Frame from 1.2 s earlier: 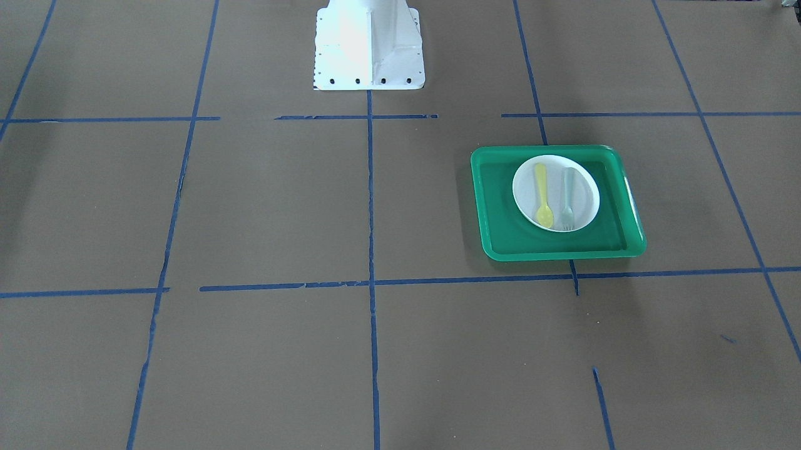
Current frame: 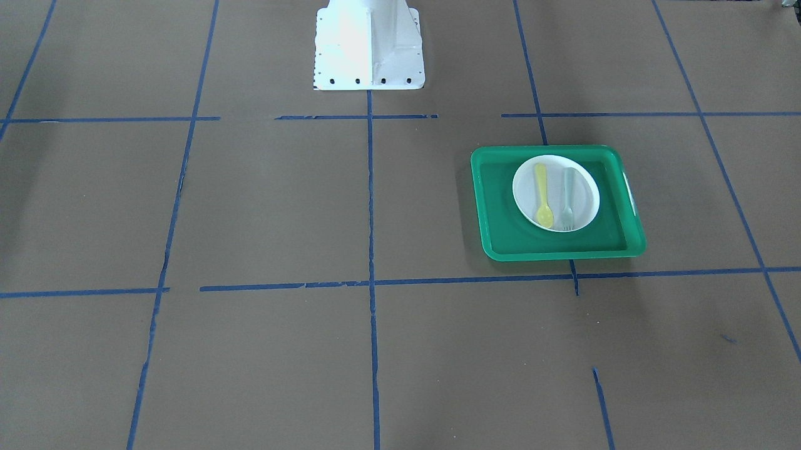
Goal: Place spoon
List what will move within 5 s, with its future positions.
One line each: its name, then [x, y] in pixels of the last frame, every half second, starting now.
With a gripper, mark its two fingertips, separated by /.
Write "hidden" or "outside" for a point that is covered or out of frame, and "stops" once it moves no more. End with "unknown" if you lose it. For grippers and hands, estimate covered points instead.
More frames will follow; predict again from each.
yellow plastic spoon: [543, 199] [543, 199] [543, 199] [543, 199] [543, 199] [543, 199] [542, 198] [537, 193] [530, 191] [516, 196] [501, 202]
black robot gripper: outside outside [648, 223]/[694, 230] [591, 215]/[631, 220] [533, 207]/[568, 210] [529, 203]/[559, 206] [528, 199]/[553, 201] [528, 195]/[544, 196] [525, 192]/[534, 192] [511, 198]/[519, 198] [496, 203]/[505, 203]

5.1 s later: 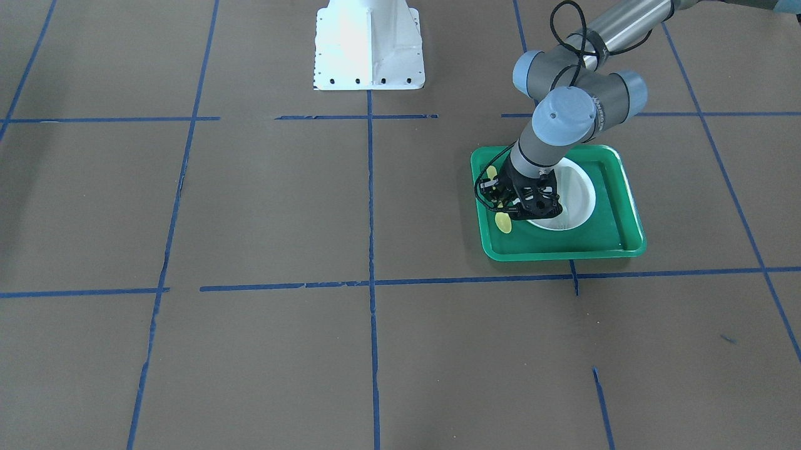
black robot gripper: [494, 204]/[503, 204] [513, 213]/[532, 213] [531, 222]/[562, 223] outside outside outside outside outside outside outside outside

